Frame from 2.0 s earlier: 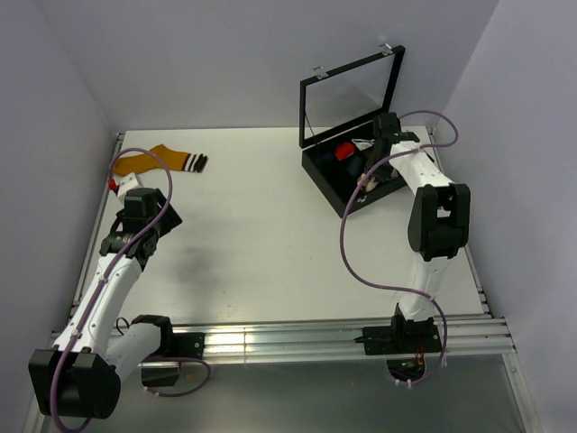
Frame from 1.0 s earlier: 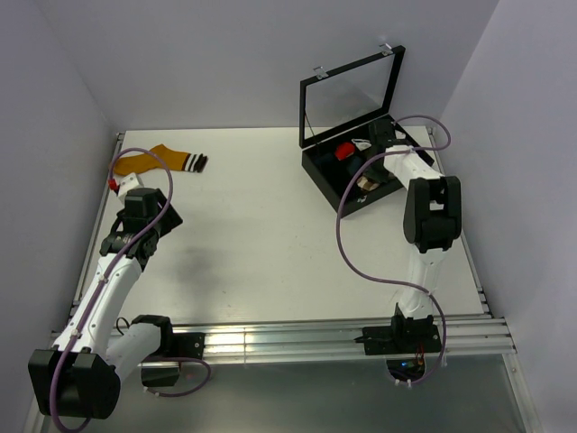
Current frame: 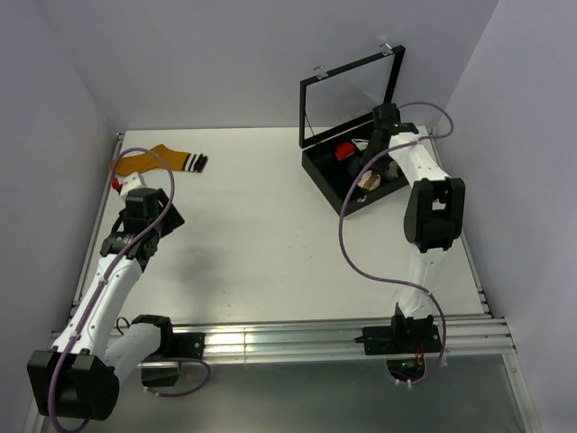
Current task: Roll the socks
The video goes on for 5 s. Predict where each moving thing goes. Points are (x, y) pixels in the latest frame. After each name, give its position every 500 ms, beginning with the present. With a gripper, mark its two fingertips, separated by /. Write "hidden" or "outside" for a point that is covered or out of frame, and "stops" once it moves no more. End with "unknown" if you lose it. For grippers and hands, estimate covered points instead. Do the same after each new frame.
mustard sock with striped cuff: (160, 161) (160, 161) (160, 161) (160, 161) (179, 174) (224, 206) (235, 219) (240, 225) stops
robot's left gripper: (155, 226)/(176, 215) (166, 210)/(185, 199) (183, 172)/(200, 164) (194, 161)/(210, 155) (204, 176)/(217, 172) (261, 229)/(275, 226) (266, 237)/(282, 240) (256, 243)/(272, 247) (260, 243)/(276, 252) (265, 248)/(277, 258) (267, 250)/(277, 259)
robot's right gripper: (365, 169)/(372, 172) (374, 151)/(395, 162) (356, 197)/(375, 204) (349, 209)/(366, 213) (347, 210)/(365, 215) (343, 215)/(360, 219) (340, 220)/(355, 222) (337, 222)/(353, 224) (340, 224)/(357, 225) stops

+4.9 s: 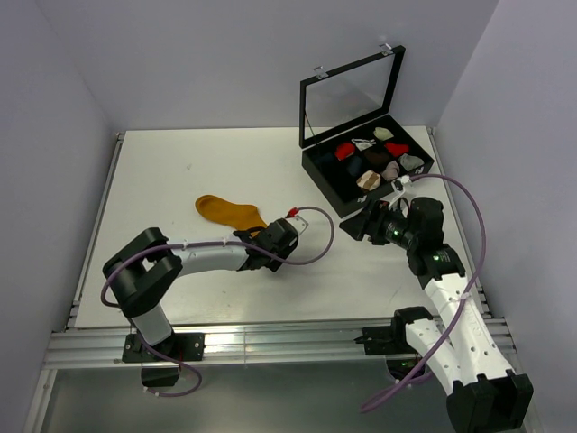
mustard sock with striped cuff: (240, 225) (242, 226) (254, 226) (256, 227) (255, 227) (255, 227) stops
robot's left gripper: (266, 250)/(276, 259) (274, 255)/(276, 257) (299, 255)/(299, 255) (294, 257)/(294, 257) (291, 256)/(292, 256) (294, 255)/(294, 254) (294, 255)/(294, 254) (288, 251)/(293, 249) (294, 240)/(300, 241) (296, 248)/(301, 250) (295, 250)/(301, 253)
robot's right gripper: (341, 224)/(357, 226) (340, 224)/(357, 227) (334, 231)/(349, 234) (305, 246)/(317, 249) (300, 252)/(308, 256) (298, 249)/(305, 253) (295, 246)/(298, 248) (297, 244)/(297, 244) (304, 244)/(304, 244) stops

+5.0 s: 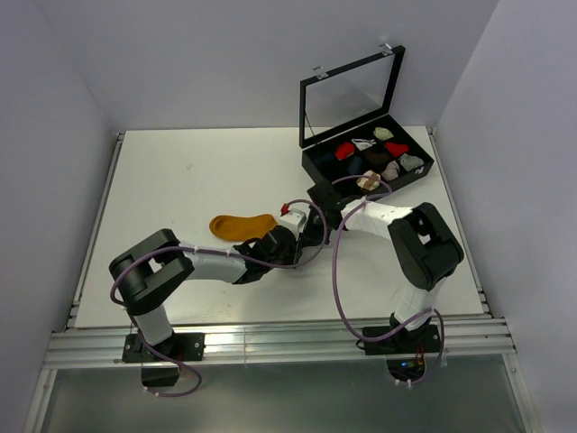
robot's left gripper: (296, 250)/(301, 252) (297, 248)/(303, 250) (299, 250)/(299, 250) (288, 250)/(288, 250) (285, 254)/(285, 254) (283, 255)/(283, 255) (275, 253)/(280, 254) (280, 250)/(295, 255) (290, 254)/(302, 260) (293, 257)/(294, 258) (295, 255)/(295, 256)

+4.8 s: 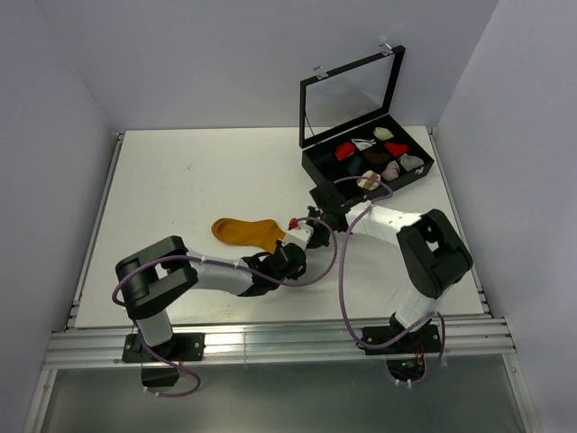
mustard sock with striped cuff: (254, 236) (254, 236) (253, 236) (252, 235) (252, 235) (256, 236) (257, 238) (253, 241) (248, 244) (244, 245) (242, 246)
robot's left gripper: (295, 258)/(295, 258) (290, 252)/(290, 252) (288, 255)/(288, 255) (289, 256)/(289, 256) (288, 256)/(291, 255) (287, 246)/(297, 247) (292, 253)/(301, 257) (299, 257)/(302, 258) (287, 251)/(287, 251) (279, 255)/(279, 255) (277, 258)/(277, 258)
robot's right gripper: (298, 246)/(298, 246) (301, 236)/(310, 242) (298, 243)/(306, 249) (292, 241)/(300, 246) (296, 245)/(297, 245) (301, 245)/(302, 245) (303, 248)/(304, 249) (300, 247)/(301, 247) (295, 237)/(303, 241) (288, 233)/(299, 239) (278, 246)/(289, 252)

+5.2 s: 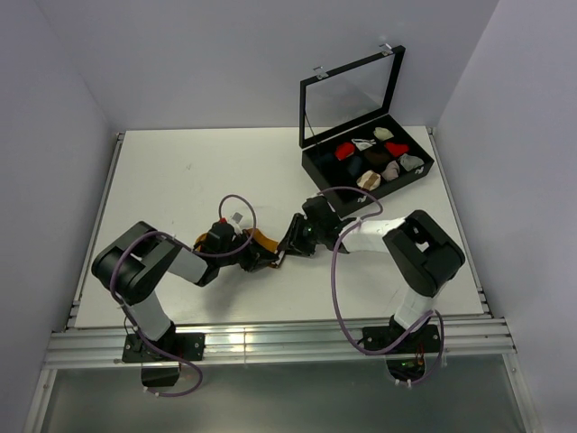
mustard sock with striped cuff: (242, 246) (249, 245) (252, 243) (256, 241) (254, 242) (253, 242) (252, 243) (250, 244) stops
robot's left gripper: (277, 258)/(277, 258) (281, 252)/(285, 249) (282, 239)/(295, 240) (289, 249)/(301, 254) (280, 251)/(295, 255) (285, 256)/(296, 260) (292, 258)/(292, 258) (276, 258)/(276, 258) (274, 262)/(274, 262) stops
robot's right gripper: (278, 248)/(285, 252) (289, 244)/(289, 244) (301, 243)/(301, 243) (302, 248)/(302, 248) (300, 249)/(300, 249) (299, 249)/(299, 249) (297, 249)/(297, 249) (290, 241)/(301, 247) (283, 242)/(294, 248) (283, 248)/(291, 253) (285, 251)/(285, 251)

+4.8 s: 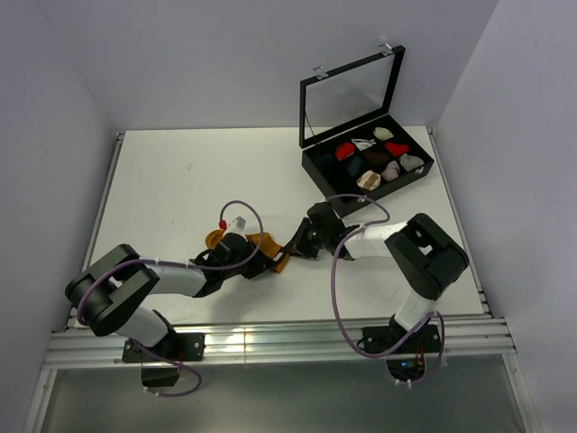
mustard sock with striped cuff: (249, 246) (252, 248) (254, 250) (254, 251) (253, 252) (253, 253) (253, 253) (253, 254) (254, 254) (256, 254) (258, 256)
robot's left gripper: (275, 263)/(275, 263) (265, 258)/(279, 255) (275, 256)/(292, 260) (282, 262)/(297, 267) (290, 263)/(290, 263) (284, 263)/(284, 263) (281, 264)/(281, 264) (279, 264)/(279, 264) (277, 265)/(279, 263) (267, 251)/(281, 247) (283, 260)/(300, 264)

